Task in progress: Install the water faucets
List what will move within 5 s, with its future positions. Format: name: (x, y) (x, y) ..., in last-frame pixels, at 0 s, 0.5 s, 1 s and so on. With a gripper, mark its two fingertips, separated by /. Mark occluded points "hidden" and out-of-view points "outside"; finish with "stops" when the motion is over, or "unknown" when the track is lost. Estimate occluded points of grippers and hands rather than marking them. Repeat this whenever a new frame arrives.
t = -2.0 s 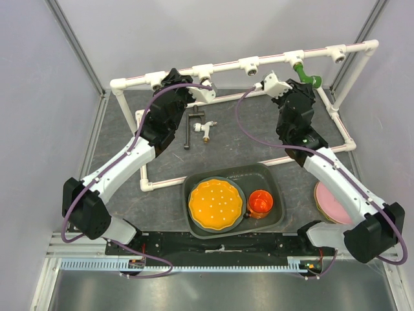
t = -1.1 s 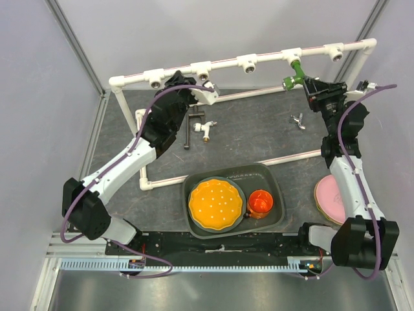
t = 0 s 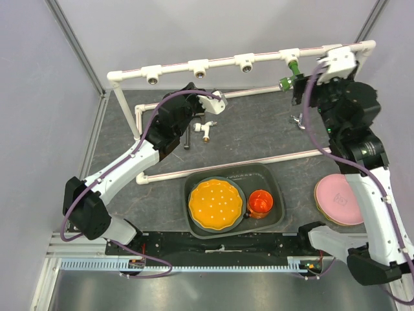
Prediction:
robot's left gripper: (193, 83)/(193, 83) (193, 83)/(193, 83) (191, 80)/(194, 85) (178, 71)/(190, 82) (164, 61)/(181, 70) (162, 60)/(180, 69) (160, 55)/(178, 66) (171, 58)/(183, 74) (175, 59)/(182, 70) stops
robot's right gripper: (296, 78)/(328, 71) (287, 105)/(298, 84) (298, 94)/(309, 75) (305, 84)/(307, 82) (307, 84)/(307, 84) (287, 89)/(304, 90) (299, 104)/(325, 105) (297, 105)/(325, 104) (289, 107)/(318, 96) (291, 107)/(311, 87) (297, 93)/(307, 74)

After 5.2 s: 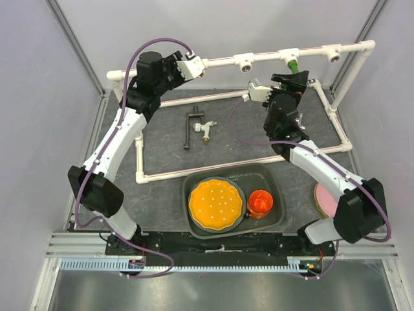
robot's right gripper: (298, 90)/(306, 71) (298, 82)/(302, 73) (294, 78)/(302, 73) (291, 74)/(299, 75) (292, 72)/(291, 77) (299, 77)/(311, 89) (310, 95)/(340, 88) (307, 98)/(328, 79) (302, 86)/(317, 67) (301, 78)/(307, 68) (295, 78)/(303, 74)

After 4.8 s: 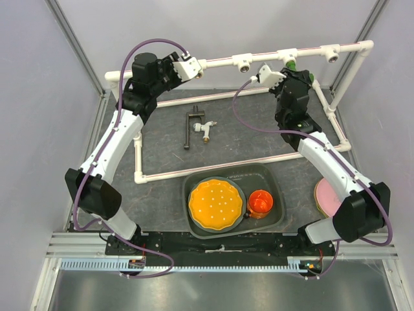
green faucet: (300, 76) (295, 78) (292, 76) stops
robot's right gripper: (299, 77)/(305, 71) (289, 77)/(296, 79) (289, 71)/(286, 76) (303, 74)/(306, 85) (318, 77)/(348, 77) (309, 79)/(337, 81) (312, 77)/(338, 83) (313, 78)/(339, 82) (294, 95)/(322, 79) (296, 99)/(310, 77) (300, 88)/(310, 68)

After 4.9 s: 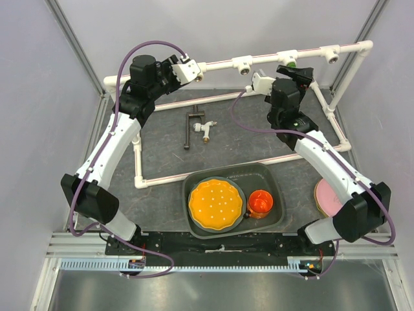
green faucet: (292, 79) (293, 79) (295, 74) (299, 74) (299, 74) (299, 76) stops
robot's right gripper: (300, 89)/(310, 69) (304, 82)/(307, 75) (298, 83)/(307, 80) (289, 80)/(292, 82) (292, 75)/(311, 83) (303, 71)/(310, 77) (305, 75)/(302, 81) (318, 75)/(320, 88) (303, 95)/(333, 87) (292, 100)/(316, 82) (296, 84)/(316, 70)

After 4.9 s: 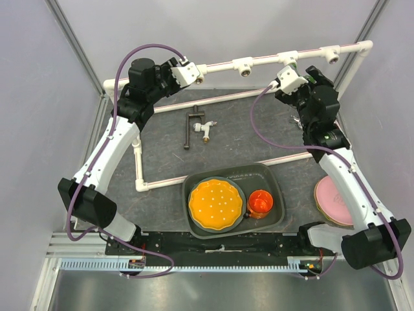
green faucet: (300, 78) (299, 78) (293, 79) stops
robot's right gripper: (296, 85)/(317, 70) (293, 82)/(299, 80) (295, 79)/(295, 82) (304, 76)/(296, 89) (310, 75)/(337, 76) (294, 99)/(319, 80) (288, 93)/(306, 73) (295, 82)/(298, 79) (297, 81)/(305, 80) (291, 78)/(316, 79) (289, 94)/(313, 77)

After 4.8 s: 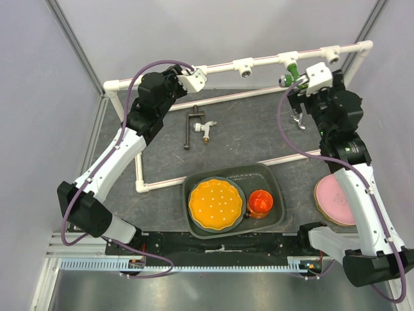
robot's right gripper: (295, 91)/(324, 78) (290, 86)/(310, 68) (295, 79)/(302, 72) (292, 83)/(302, 75) (286, 84)/(304, 76) (283, 81)/(304, 74) (285, 74)/(314, 61) (282, 76)/(308, 58) (278, 94)/(301, 76) (279, 90)/(301, 75) (284, 84)/(298, 73)

